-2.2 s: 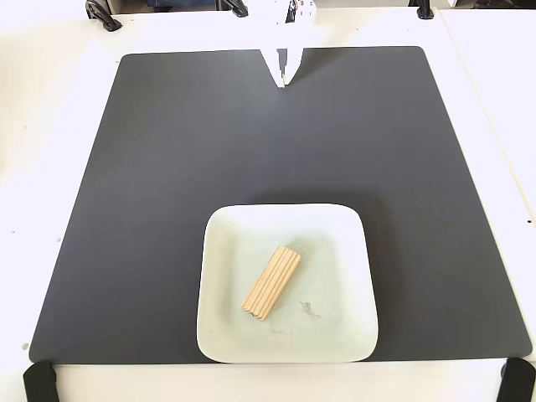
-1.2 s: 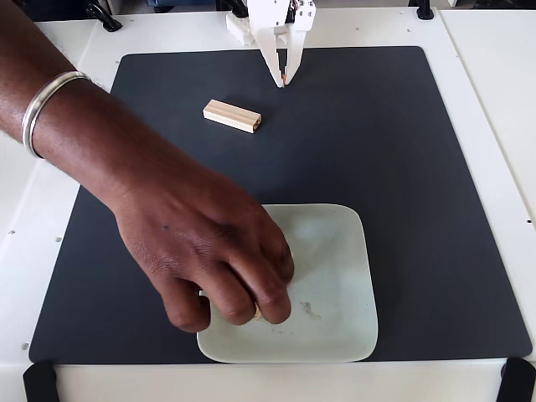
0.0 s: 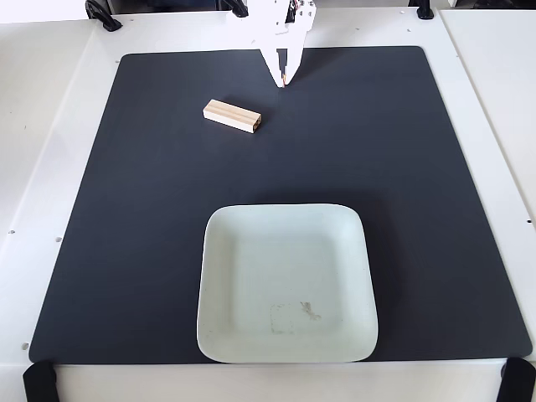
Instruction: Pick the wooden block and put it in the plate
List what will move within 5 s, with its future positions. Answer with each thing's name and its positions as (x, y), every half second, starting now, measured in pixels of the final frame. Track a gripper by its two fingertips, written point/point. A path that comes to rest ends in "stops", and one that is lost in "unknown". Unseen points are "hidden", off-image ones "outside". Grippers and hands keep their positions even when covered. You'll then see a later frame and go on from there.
white robot gripper: (281, 86)/(286, 84) (281, 86)/(286, 84) (281, 86)/(286, 84) (281, 86)/(286, 84) (281, 86)/(286, 84) (274, 61)/(279, 59) (253, 44)/(258, 37) (232, 80)/(239, 63) (227, 114)/(236, 88) (226, 132)/(235, 102) (228, 129)/(234, 106)

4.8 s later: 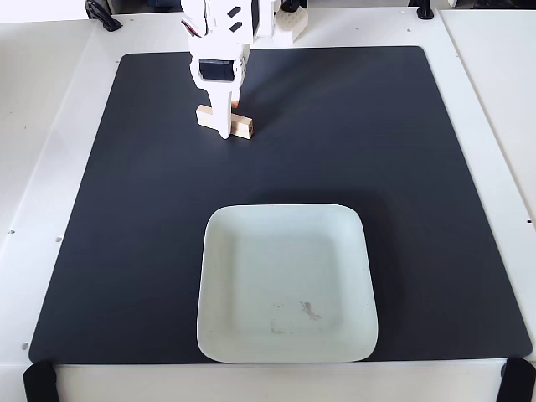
striped wooden block: (224, 122) (227, 106) (228, 95) (233, 113) (258, 225) (296, 247) (292, 282) (291, 296) stops
white robot gripper: (225, 137)/(234, 107) (231, 117)/(234, 105) (234, 105)/(237, 94) (241, 123)/(243, 112) (270, 236)/(269, 221) (311, 249)/(302, 234) (314, 252)/(289, 238) (300, 203)/(287, 198) (281, 123)/(283, 125) (273, 91)/(278, 88) (288, 90)/(293, 88)

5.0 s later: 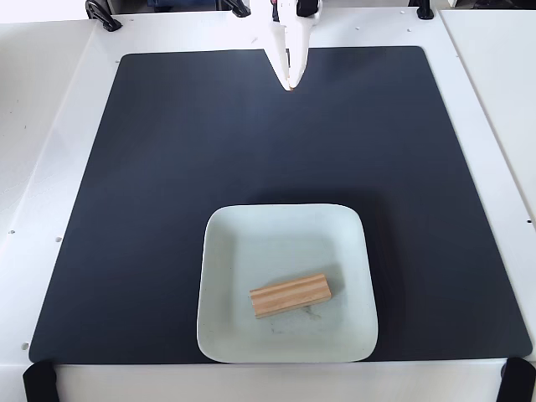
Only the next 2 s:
white robot gripper: (288, 90)/(293, 88) (286, 90)/(291, 87) (284, 89)/(289, 87) (280, 88)/(286, 86) (276, 86)/(282, 85)

